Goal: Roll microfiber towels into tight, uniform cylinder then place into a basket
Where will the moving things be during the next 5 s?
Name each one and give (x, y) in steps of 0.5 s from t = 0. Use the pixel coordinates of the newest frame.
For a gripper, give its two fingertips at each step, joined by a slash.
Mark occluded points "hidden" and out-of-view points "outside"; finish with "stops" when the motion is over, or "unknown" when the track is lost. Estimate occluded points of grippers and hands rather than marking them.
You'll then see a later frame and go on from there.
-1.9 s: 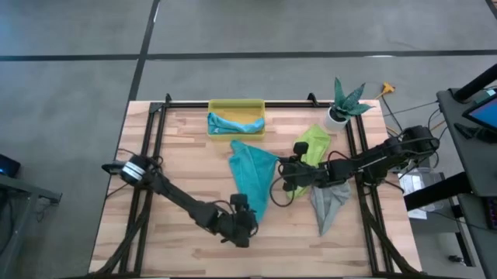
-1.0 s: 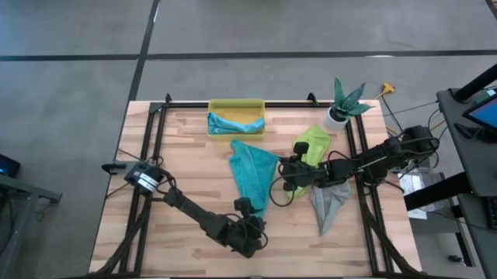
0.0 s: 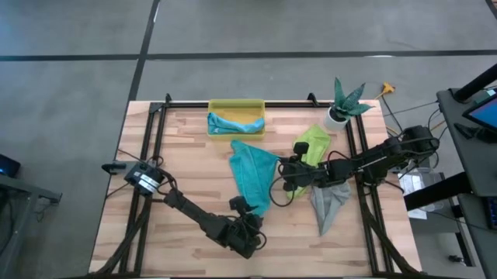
teal microfiber towel: (253, 177) (253, 177) (253, 177) (254, 175) (255, 168) (253, 178) (258, 180) (255, 171) (253, 170) (250, 170) (241, 155)
robot's left gripper: (259, 206)/(263, 217) (257, 205)/(261, 215) (254, 208)/(258, 216) (252, 211)/(252, 211) (237, 174)/(237, 175) (231, 171)/(231, 171) (232, 175)/(232, 175) (227, 167)/(227, 167) (228, 171)/(228, 171) (224, 164)/(224, 164) (212, 144)/(212, 144)
robot's right gripper: (279, 158)/(279, 158) (279, 158)/(279, 158) (279, 159)/(279, 158) (279, 159)/(279, 158) (283, 142)/(283, 142) (286, 151)/(286, 151) (288, 150)/(288, 150) (287, 146)/(287, 146) (285, 152)/(285, 151) (286, 132)/(286, 131) (277, 125)/(277, 125)

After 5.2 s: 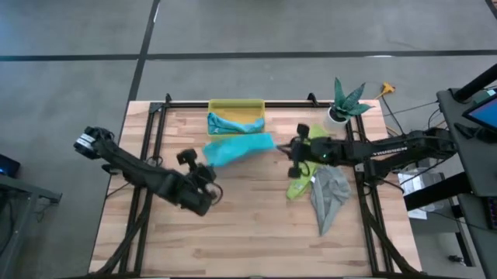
teal microfiber towel: (238, 149) (241, 184) (243, 202) stops
robot's left gripper: (214, 165)/(214, 165) (216, 202)/(216, 202) (220, 228)/(220, 228) (222, 232)/(222, 232) (221, 231)/(221, 231) (227, 236)/(227, 236) stops
robot's right gripper: (276, 147)/(276, 147) (287, 196)/(287, 196) (295, 201)/(295, 201) (293, 202)/(293, 202) (292, 203)/(291, 201) (296, 210)/(294, 201) (284, 218)/(283, 209) (280, 227)/(278, 218) (279, 226)/(277, 218) (274, 222)/(273, 215) (274, 219)/(274, 219)

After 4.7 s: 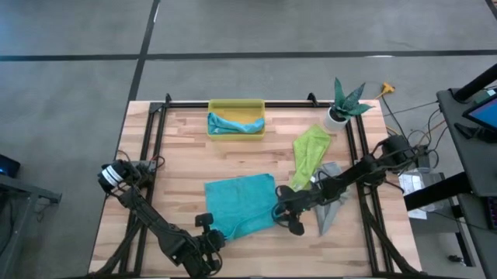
teal microfiber towel: (243, 205) (243, 205) (242, 202) (242, 198) (242, 194) (242, 191) (242, 190) stops
robot's left gripper: (227, 236)/(227, 236) (226, 236)/(226, 236) (221, 223)/(221, 223) (217, 213)/(217, 213) (216, 203)/(216, 203) (215, 195)/(215, 195) (216, 193)/(216, 193) (214, 190)/(215, 192) (214, 186)/(217, 191) (227, 191)/(230, 196) (241, 176)/(243, 182)
robot's right gripper: (274, 220)/(273, 216) (274, 218)/(274, 218) (272, 207)/(272, 207) (273, 195)/(273, 195) (271, 182)/(271, 182) (270, 173)/(270, 173) (270, 171)/(270, 171) (270, 172)/(270, 170) (267, 166)/(270, 160) (268, 170)/(270, 163) (269, 181)/(270, 176)

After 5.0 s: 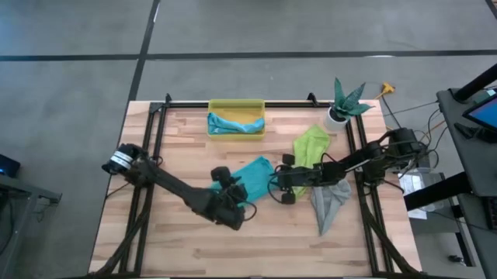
robot's left gripper: (241, 176)/(243, 182) (238, 168)/(241, 173) (241, 173)/(244, 178) (242, 180)/(244, 186) (242, 179)/(244, 185) (244, 174)/(247, 180) (244, 201)/(245, 208) (240, 215)/(241, 221) (233, 213)/(234, 220) (231, 210)/(232, 216) (228, 216)/(229, 222)
robot's right gripper: (269, 181)/(270, 176) (271, 180)/(271, 176) (274, 178)/(274, 175) (276, 182)/(276, 179) (276, 181)/(276, 178) (271, 179)/(271, 176) (279, 189)/(278, 184) (278, 189)/(276, 182) (276, 188)/(273, 182) (276, 188)/(275, 185) (277, 190)/(277, 190)

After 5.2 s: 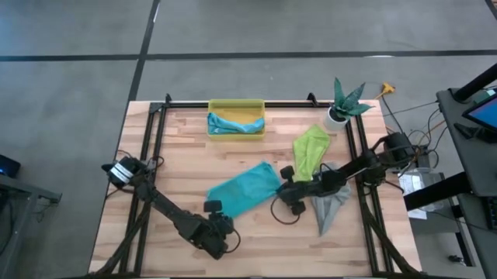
teal microfiber towel: (245, 191) (249, 197) (256, 206) (258, 209) (259, 211) stops
robot's left gripper: (227, 220)/(227, 227) (224, 223)/(225, 230) (225, 229)/(225, 232) (226, 236)/(226, 236) (244, 232)/(244, 233) (259, 232)/(257, 241) (261, 233)/(259, 242) (262, 228)/(260, 237) (257, 228)/(255, 237) (256, 229)/(255, 234) (254, 233)/(254, 233)
robot's right gripper: (278, 195)/(278, 195) (282, 204)/(282, 204) (287, 219)/(287, 219) (290, 230)/(290, 230) (289, 232)/(289, 232) (286, 229)/(286, 228) stops

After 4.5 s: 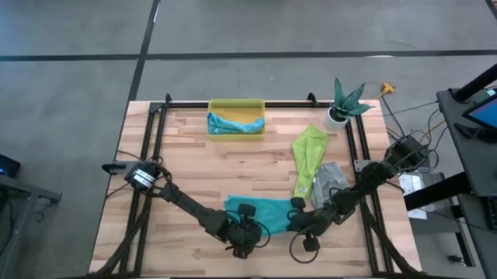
robot's left gripper: (256, 229)/(255, 234) (254, 233)/(254, 233) (255, 229)/(255, 229) (255, 232)/(255, 232) (256, 232)/(256, 232) (255, 234)/(255, 234) (253, 240)/(253, 240) (254, 240)/(254, 240) (248, 234)/(247, 236) (237, 229)/(237, 231) (231, 213)/(231, 215)
robot's right gripper: (286, 230)/(286, 230) (289, 228)/(289, 227) (291, 224)/(291, 224) (289, 218)/(289, 218) (286, 208)/(286, 208) (286, 208)/(285, 207) (290, 229)/(287, 220) (278, 214)/(276, 207) (286, 217)/(285, 215) (287, 223)/(285, 218) (288, 218)/(286, 212)

